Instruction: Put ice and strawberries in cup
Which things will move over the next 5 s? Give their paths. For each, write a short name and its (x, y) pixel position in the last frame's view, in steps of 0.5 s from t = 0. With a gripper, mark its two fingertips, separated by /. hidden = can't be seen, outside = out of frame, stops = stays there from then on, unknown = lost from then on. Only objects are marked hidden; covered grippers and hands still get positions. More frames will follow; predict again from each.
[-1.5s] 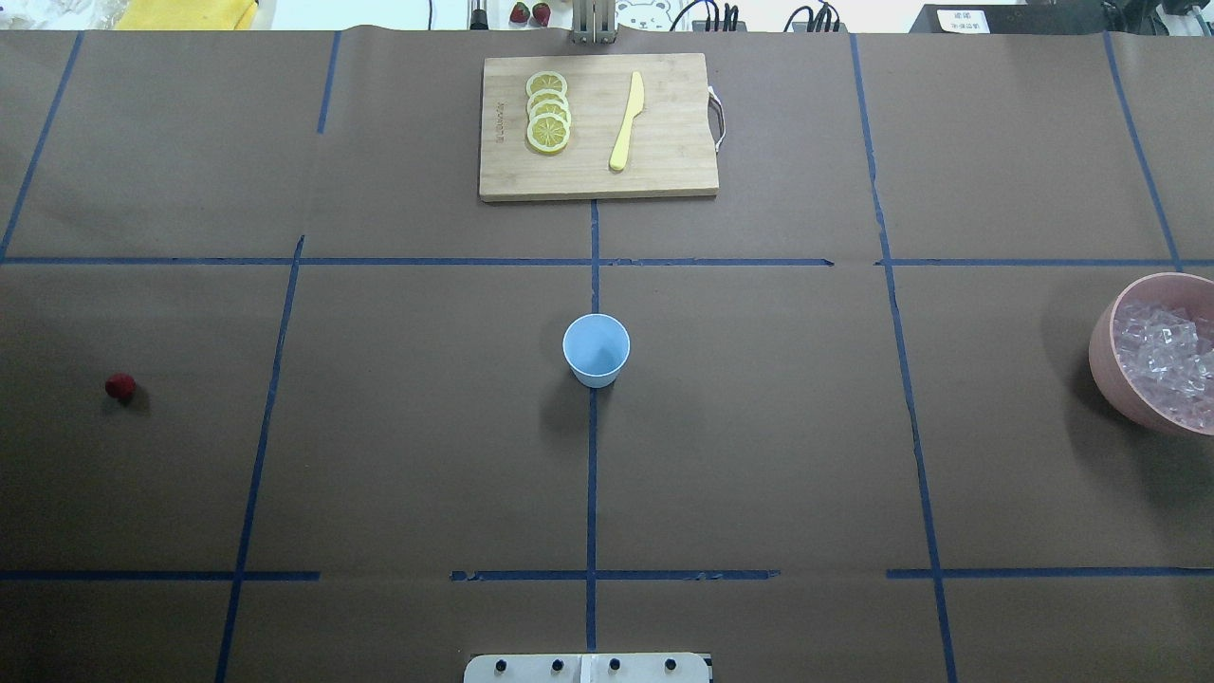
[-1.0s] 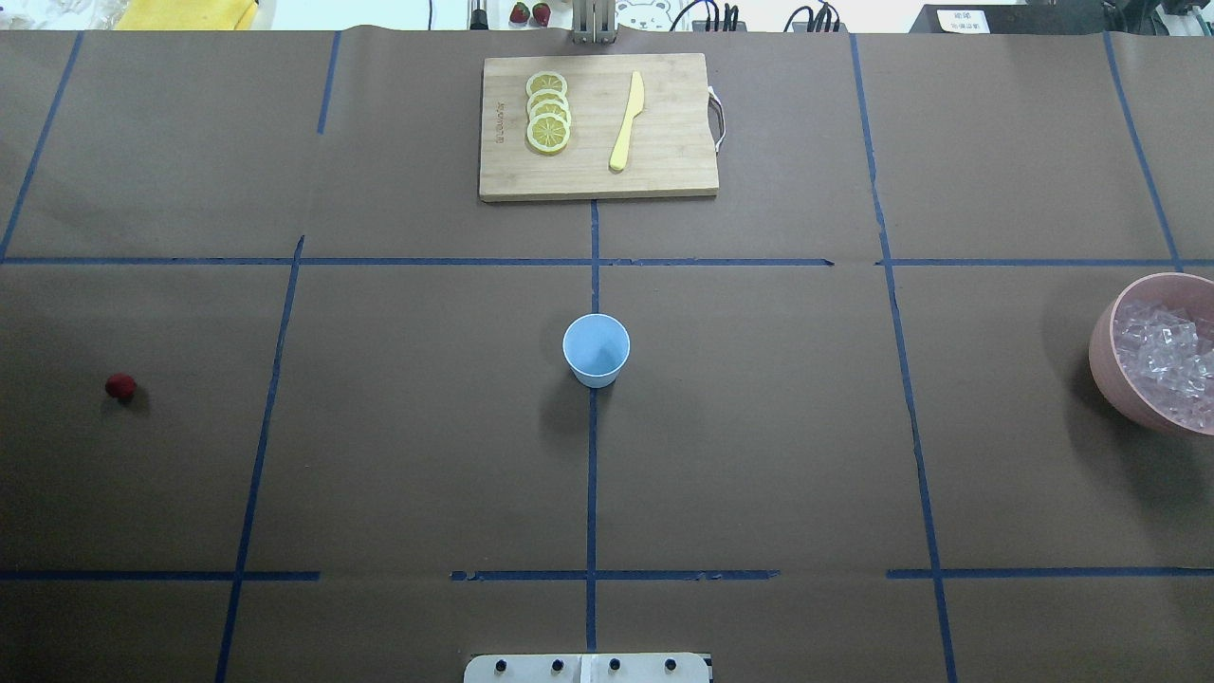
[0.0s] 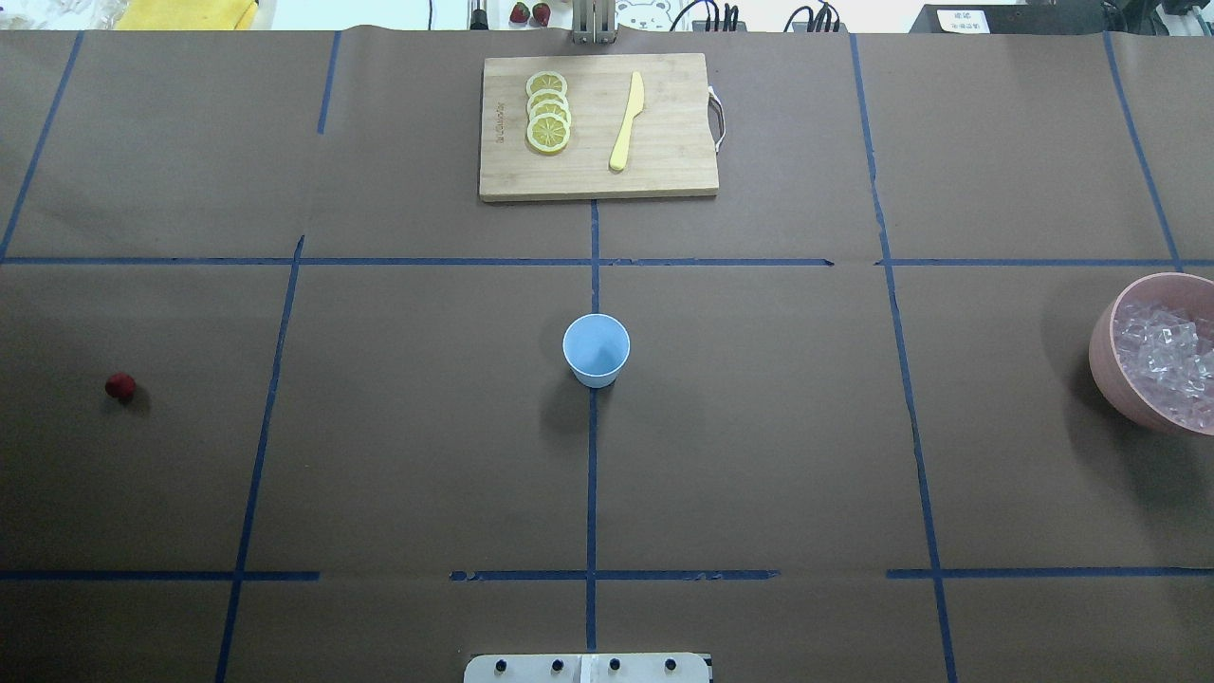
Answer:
robot's right gripper: outside outside outside outside (1212, 381)/outside (1209, 383)/outside (1199, 380)/outside (1194, 378)/outside (1194, 379)/outside (1200, 377)/outside (1205, 372)/outside

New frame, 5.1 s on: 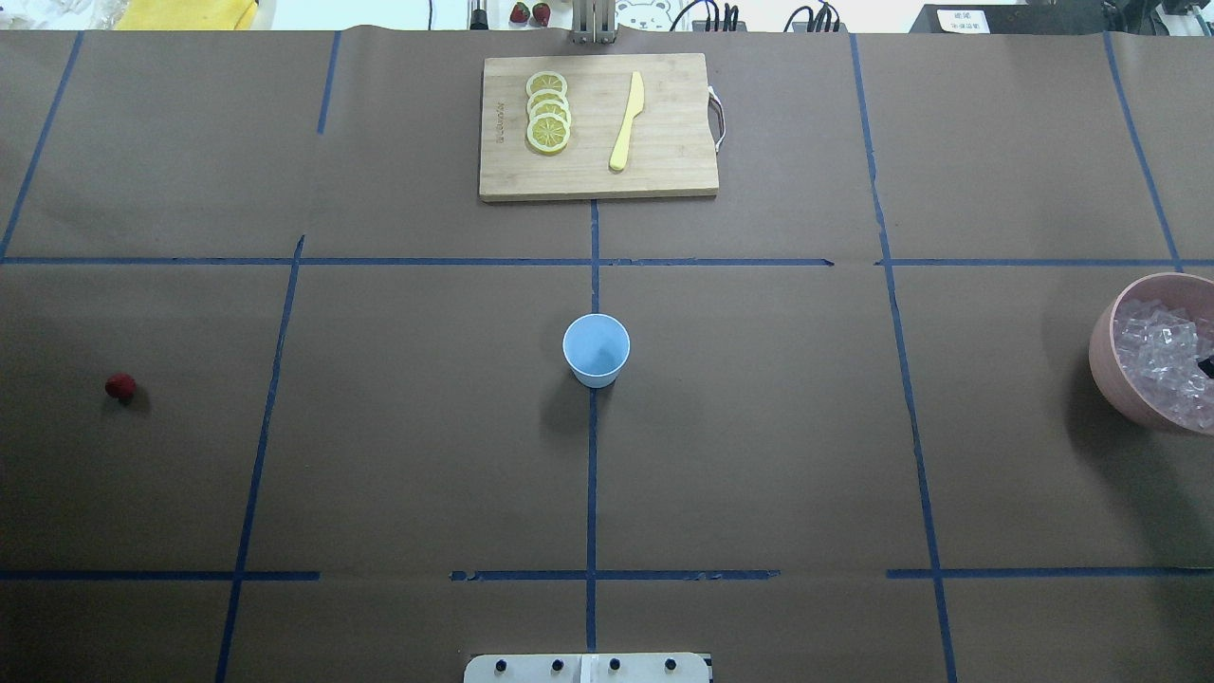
clear ice cube: (1205, 374) (1167, 358) (1129, 341) (990, 331) (712, 349) (603, 338) (598, 348) stops
robot's right gripper: (1206, 371)/outside outside (1155, 342)/(1172, 338) (923, 330)/(940, 332) (673, 348)/(691, 354) (596, 334)/(612, 341) (585, 336)/(611, 347) (572, 328)/(631, 352) (655, 308)/(718, 338) (899, 321)/(963, 346) (1083, 364)/(1153, 378)

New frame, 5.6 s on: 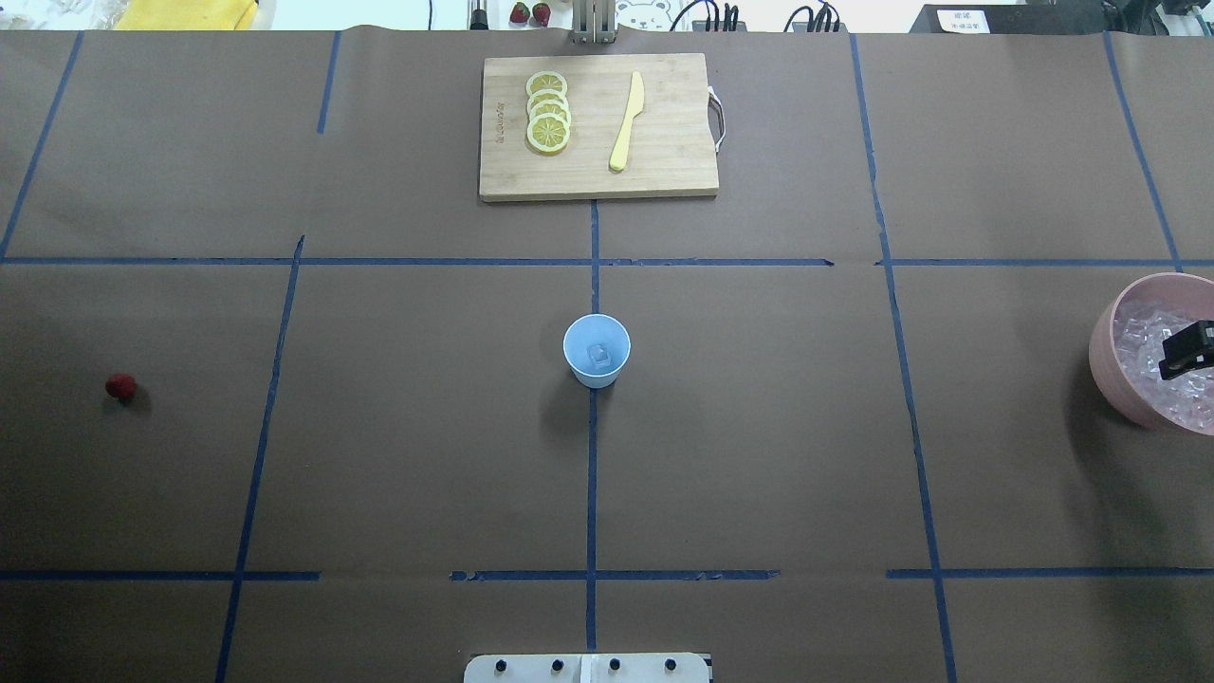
clear ice cube: (1167, 370) (1167, 370) (1167, 370) (1167, 370) (1167, 370) (1167, 370) (1167, 370) (1155, 356) (1142, 340) (1041, 325) (783, 324)
robot's right gripper: (1164, 373)/outside (1153, 363)/outside (1149, 361)/outside (1145, 357)/(1206, 362) (1141, 359)/(1201, 364) (1140, 364)/(1191, 368) (1151, 367)/(1175, 369) (1155, 366)/(1173, 367) (1153, 339)/(1172, 342) (948, 310)/(966, 318) (686, 328)/(703, 339)

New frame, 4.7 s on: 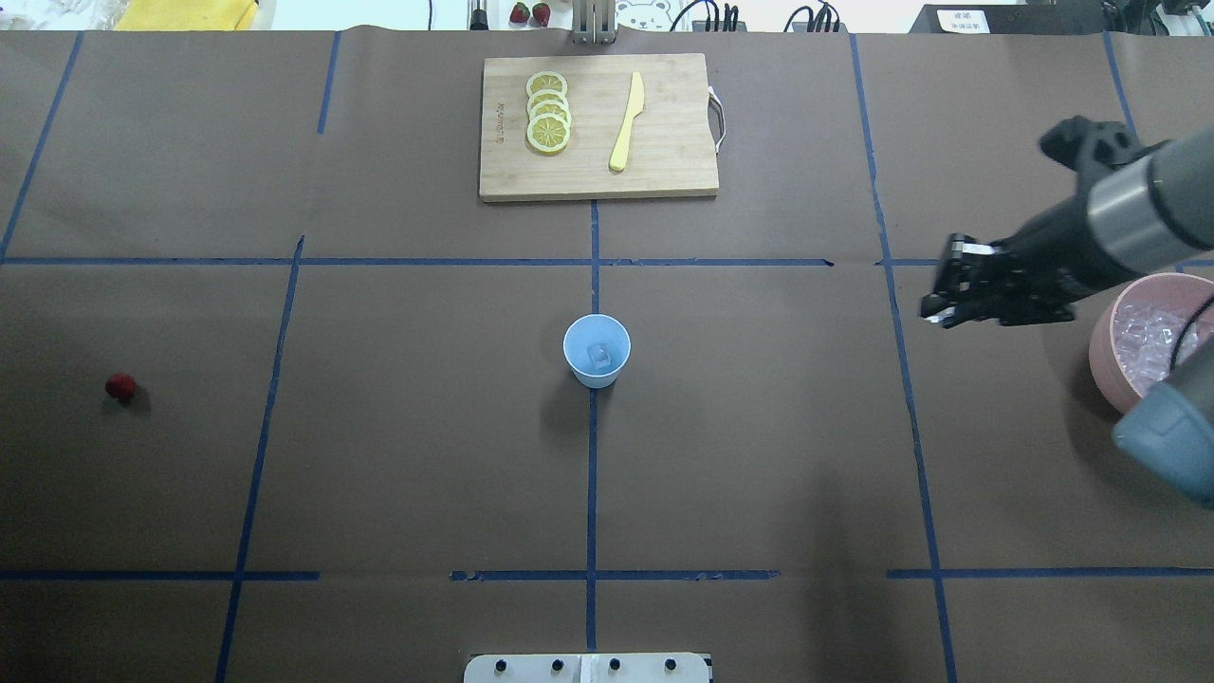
clear ice cube: (935, 319) (662, 329) (619, 342) (604, 356) (598, 362) stops
robot's right gripper: (817, 320)/(834, 330) (631, 325)/(647, 337) (598, 327)/(614, 338) (595, 341)/(614, 353) (586, 333)/(623, 357) (697, 293)/(739, 323) (927, 314)/(1001, 344) (1115, 340)/(1196, 340) (1169, 341)/outside (1161, 336)/outside (1162, 345)/outside

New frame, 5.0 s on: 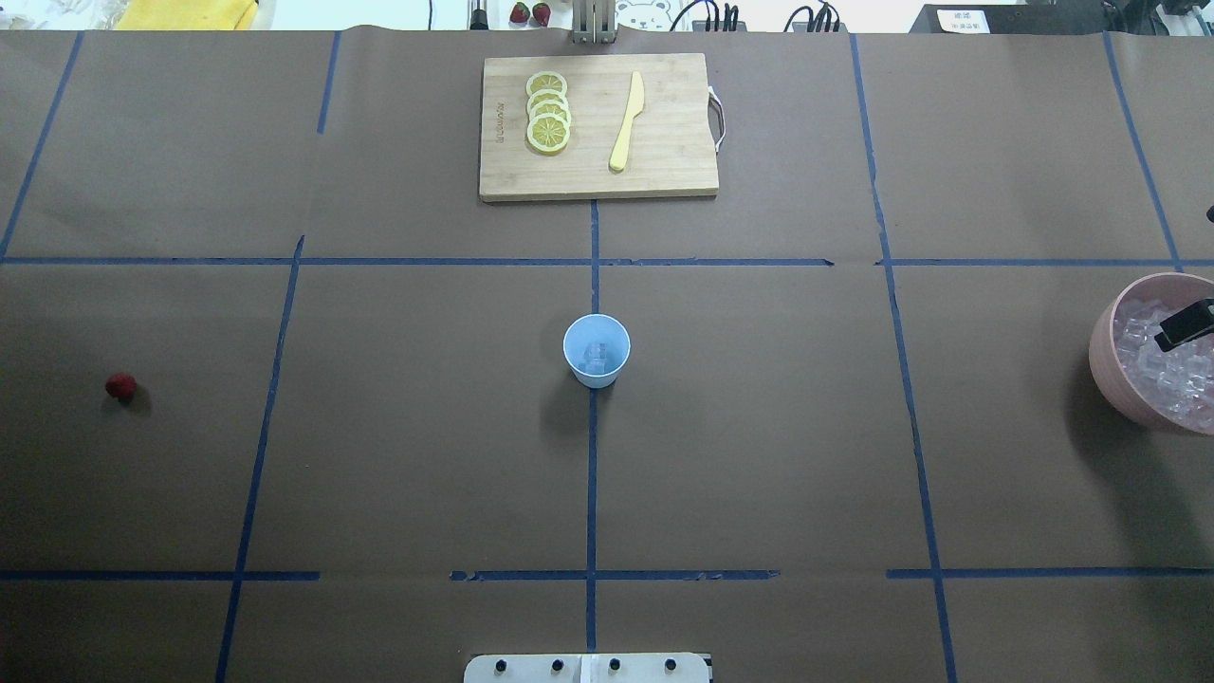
clear ice cube: (1174, 349) (1174, 349) (1174, 349) (1176, 346) (1173, 338) (1085, 323) (810, 338) (620, 329) (593, 348) stops
robot's right gripper: (1162, 345)/outside (1158, 350)/outside (1164, 350)/(1202, 340) (1172, 346)/(1188, 342) (1170, 337)/(1185, 332) (1083, 321)/(1100, 320) (801, 334)/(818, 340) (613, 323)/(629, 332) (583, 343)/(599, 351) (577, 341)/(607, 357) (577, 340)/(608, 356)

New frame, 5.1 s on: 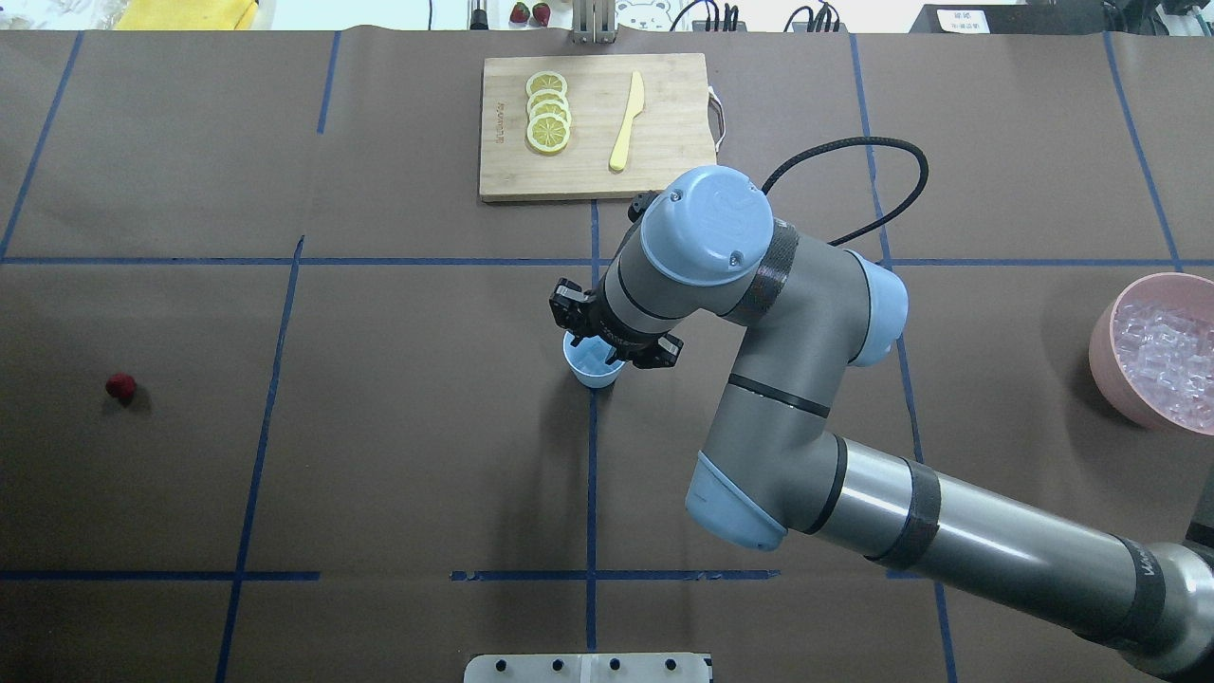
red strawberry: (121, 387) (121, 387) (121, 387) (121, 387) (121, 387) (121, 387) (121, 387) (121, 387) (121, 387) hidden (267, 343)
robot's left gripper: outside outside outside outside/(13, 370) (52, 378)/(127, 376) (77, 386)/(149, 386) (94, 379)/(161, 379) (95, 381)/(157, 382) (102, 385)/(151, 385) (118, 386)/(141, 386) (194, 354)/(217, 350)
robot's right gripper: (578, 339)/(608, 355) (635, 310)/(683, 339) (854, 301)/(927, 334) (1074, 332)/(1150, 345) (1195, 349)/outside (1202, 350)/outside stops

